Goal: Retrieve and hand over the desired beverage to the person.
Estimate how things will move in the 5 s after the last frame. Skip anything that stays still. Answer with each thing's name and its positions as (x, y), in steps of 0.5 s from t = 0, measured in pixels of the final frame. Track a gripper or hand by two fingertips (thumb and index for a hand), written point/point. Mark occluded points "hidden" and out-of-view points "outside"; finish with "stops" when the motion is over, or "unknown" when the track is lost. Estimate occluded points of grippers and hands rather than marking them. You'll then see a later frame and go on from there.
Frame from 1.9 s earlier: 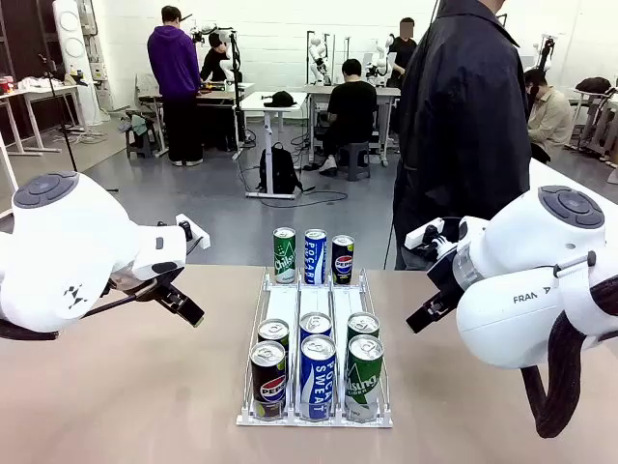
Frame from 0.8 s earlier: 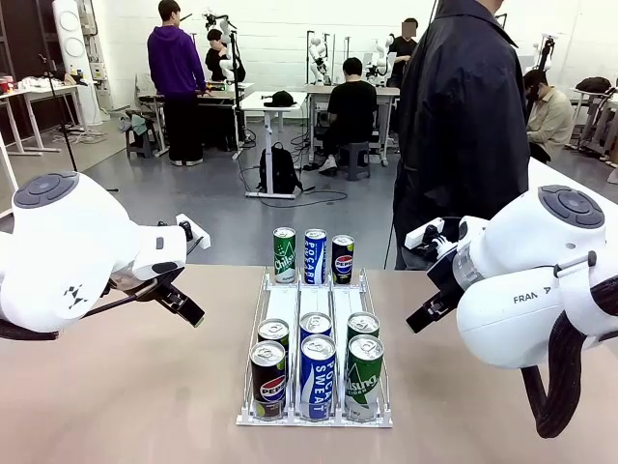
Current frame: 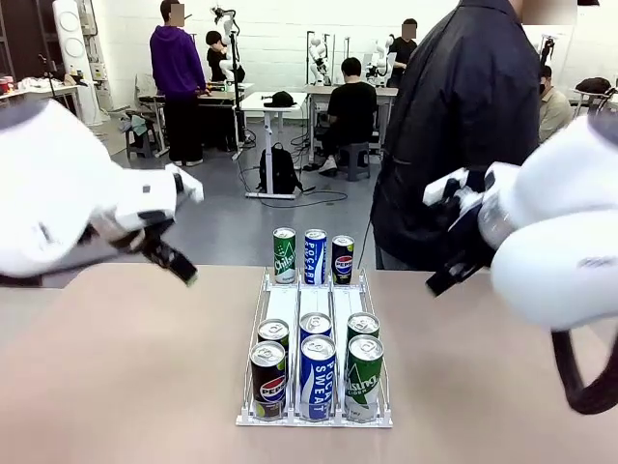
black Pepsi can: (343, 260) (343, 260) (343, 260) (343, 260) (343, 260) (343, 260) (343, 260) (343, 260) (343, 260) (343, 260) (347, 208)
black serving tray: hidden (546, 221) (490, 209) (435, 198) (380, 186) (373, 187) (367, 189) (332, 188) (280, 186) (227, 184) (216, 185)
hand on the left: outside (570, 242)/(562, 250) (474, 219)/(471, 227) (379, 197)/(379, 205) (284, 174)/(288, 182) (281, 172)/(280, 182) (278, 171)/(272, 183) (250, 172)/(241, 182) (206, 176)/(195, 181) (161, 179)/(148, 180) (154, 182)/(140, 183)
hand on the right: outside outside outside outside (451, 167)/(464, 179) (450, 171)/(464, 184) (449, 174)/(463, 188) (418, 176)/(426, 190) (366, 175)/(366, 189) (314, 175)/(306, 188) (321, 140)/(316, 142)
robot's left gripper: (192, 285)/(161, 263) (178, 212)/(143, 187) (179, 220)/(145, 196) (105, 190)/(89, 181) (47, 159)/(31, 163) (52, 162)/(34, 165) stops
robot's right gripper: (467, 271)/(430, 294) (511, 198)/(466, 225) (513, 196)/(468, 223) outside/(595, 197) outside stops

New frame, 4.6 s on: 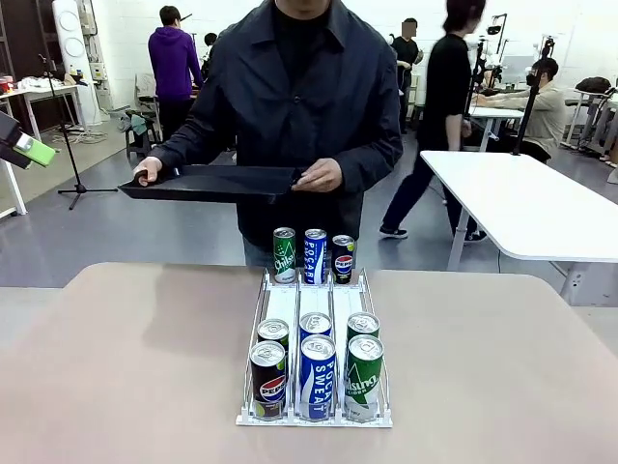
black Pepsi can: (343, 260) (349, 195) (354, 130) (360, 65) (354, 128) (351, 208) (351, 245) (350, 248) (350, 251) (349, 254) (348, 257)
black serving tray: (216, 184) (215, 186) (214, 188) (213, 190) (216, 191) (217, 191) (228, 192) (246, 193) (264, 194) (283, 196) (301, 197)
hand on the left: (153, 180)/(139, 180) (154, 183)/(141, 183) (156, 186)/(142, 187) (157, 189)/(144, 190) (160, 190)/(147, 191) (162, 190)/(149, 191) (171, 190)/(158, 192) (185, 191)/(172, 194) (200, 192)/(186, 195) (214, 194)/(200, 196) (229, 195)/(214, 198)
hand on the right: (303, 175)/(294, 188) (326, 131)/(321, 130) (349, 88)/(349, 73) (372, 44)/(377, 15) (362, 103)/(365, 93) (350, 182)/(358, 186) (351, 215)/(363, 225) (361, 210)/(373, 220) (371, 205)/(382, 216) (381, 200)/(392, 212) (391, 195)/(402, 207)
robot's left gripper: (52, 162)/(34, 165) (52, 162)/(34, 165) (52, 162)/(34, 165) (52, 162)/(34, 165) (52, 162)/(34, 165) (52, 162)/(34, 165) (52, 162)/(34, 165) (52, 162)/(34, 165) (86, 181)/(64, 174) (152, 229)/(115, 207) (152, 229)/(115, 207)

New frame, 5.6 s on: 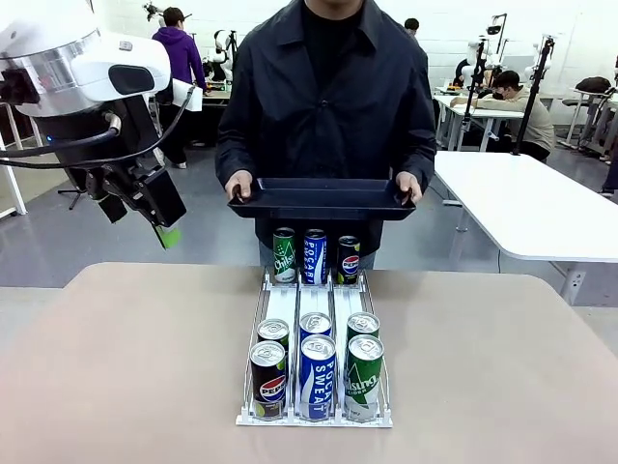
black serving tray: (323, 198) (314, 197) (306, 195) stops
hand on the left: (246, 196)/(231, 199) (238, 195)/(223, 198) (230, 194)/(214, 196) outside outside outside outside outside outside outside outside
hand on the right: (404, 188)/(413, 202) (395, 188)/(405, 199) (386, 188)/(397, 195) (383, 187)/(394, 195) stops
robot's left gripper: (169, 241)/(122, 218) (149, 226)/(111, 205) (214, 291)/(152, 283) (279, 332)/(217, 333) (282, 330)/(222, 330) (286, 340)/(228, 337) (293, 346)/(239, 341) (291, 354)/(237, 347) (289, 363)/(236, 355) (270, 365)/(261, 364) (273, 365)/(260, 363)

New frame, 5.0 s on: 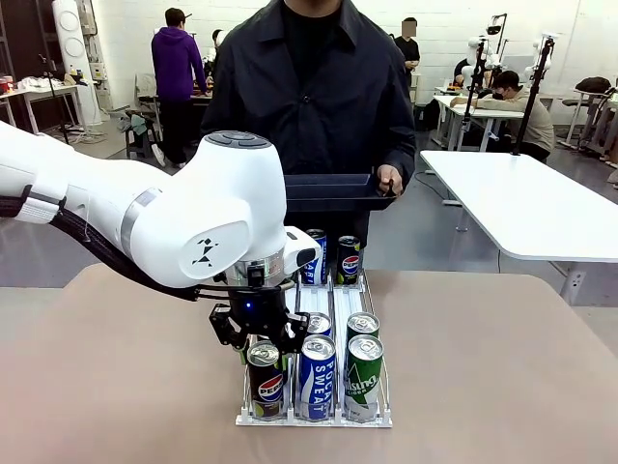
black Pepsi can: (266, 380) (257, 343) (268, 273) (295, 199) (299, 200) (303, 201) (298, 197) (255, 178) (252, 180) (256, 203) (259, 213)
black Pepsi can: (274, 356) (271, 370) (268, 380) stops
black serving tray: (305, 193) (305, 193) (306, 196) (306, 199) (310, 214) (314, 229) (316, 241) stops
hand on the left: outside outside outside (227, 194)/(209, 201) (223, 207)/(205, 216) (219, 220)/(201, 231) (216, 230)/(197, 242) (213, 228)/(195, 241) (210, 221)/(194, 238) stops
hand on the right: (384, 184)/(397, 193) (384, 184)/(397, 193) (386, 187)/(399, 196) (390, 191)/(403, 200) (399, 204)/(412, 213) (409, 216)/(422, 226) (416, 226)/(430, 237) stops
robot's left gripper: (273, 365)/(260, 363) (280, 342)/(245, 337) (271, 227)/(225, 221) (319, 176)/(276, 173) (328, 178)/(286, 175) (328, 177)/(286, 174) (323, 176)/(282, 174) (271, 159)/(238, 159) (267, 162)/(235, 162) (270, 182)/(239, 182) (277, 198)/(247, 197)

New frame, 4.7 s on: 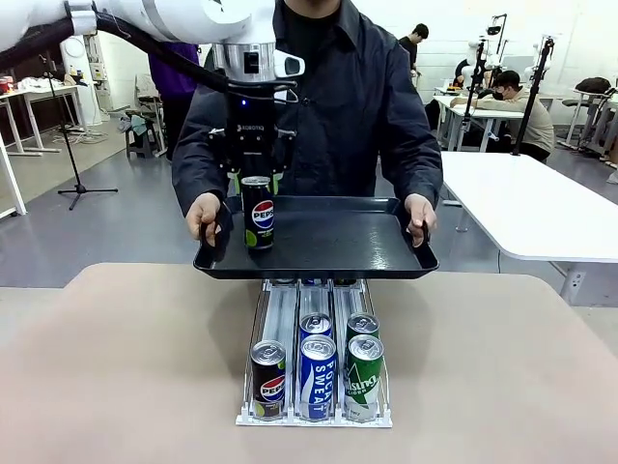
black Pepsi can: (258, 213) (260, 214) (263, 215) (266, 216) (282, 185) (297, 165) (301, 162) (295, 161) (286, 161) (274, 163) (258, 164)
black serving tray: (316, 238) (318, 237) (320, 237) (323, 237) (333, 207) (343, 188) (346, 185) (338, 185) (328, 183) (317, 183) (302, 184)
hand on the left: (209, 221)/(195, 238) (212, 221)/(199, 237) (215, 221)/(203, 237) (218, 219)/(208, 236) (238, 190)/(228, 207) (256, 171)/(246, 189) (260, 168)/(250, 187) (254, 166)/(243, 186) (247, 166)/(237, 185) (237, 169)/(227, 186) (225, 169)/(212, 185)
hand on the right: (417, 224)/(431, 236) (419, 224)/(432, 235) (421, 224)/(434, 234) (423, 223)/(436, 234) (425, 197)/(438, 210) (427, 181)/(438, 192) (426, 179)/(437, 187) (420, 179)/(432, 187) (404, 176)/(419, 186) (388, 173)/(405, 186) (377, 172)/(390, 186)
robot's left gripper: (274, 194)/(243, 193) (281, 196)/(244, 194) (285, 195)/(240, 192) (284, 181)/(235, 178) (195, 131)/(139, 122) (97, 132)/(66, 139) (84, 117)/(55, 126) stops

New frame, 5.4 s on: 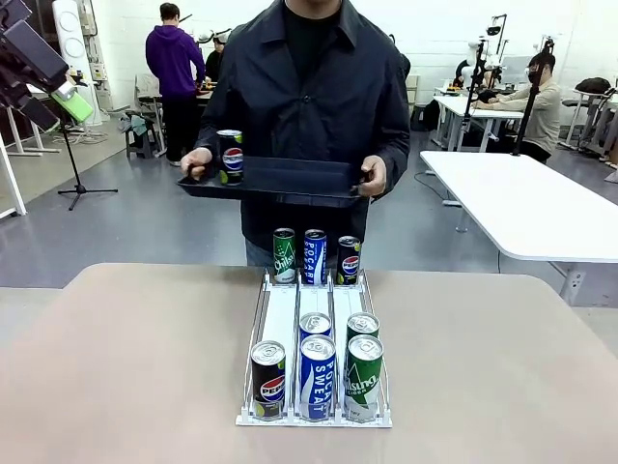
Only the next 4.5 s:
black Pepsi can: (230, 158) (185, 146) (178, 149) (177, 154) (179, 157) (180, 159) (180, 160) (182, 162) (183, 165) (205, 169)
blue Pocari Sweat can: (315, 257) (315, 257) (317, 238) (324, 146) (324, 79) (322, 109) (318, 162) (314, 233) (313, 252) (313, 257)
black serving tray: (273, 181) (223, 170) (217, 173) (217, 177) (220, 179) (221, 181) (221, 183) (222, 186) (223, 189) (245, 192)
hand on the left: (200, 162)/(185, 174) (167, 148)/(150, 156) (163, 152)/(146, 160) (161, 157)/(145, 165) (163, 161)/(148, 168) (164, 162)/(149, 169) (165, 162)/(150, 171) (166, 164)/(150, 173) (168, 165)/(151, 175) (185, 170)/(169, 179)
hand on the right: (365, 170)/(359, 189) (335, 203)/(340, 211) (313, 214)/(321, 227) (330, 112)/(330, 122) (333, 47)/(331, 24) (325, 78)/(326, 65) (316, 133)/(319, 141) (314, 205)/(314, 213) (312, 224)/(311, 235) (337, 199)/(333, 216)

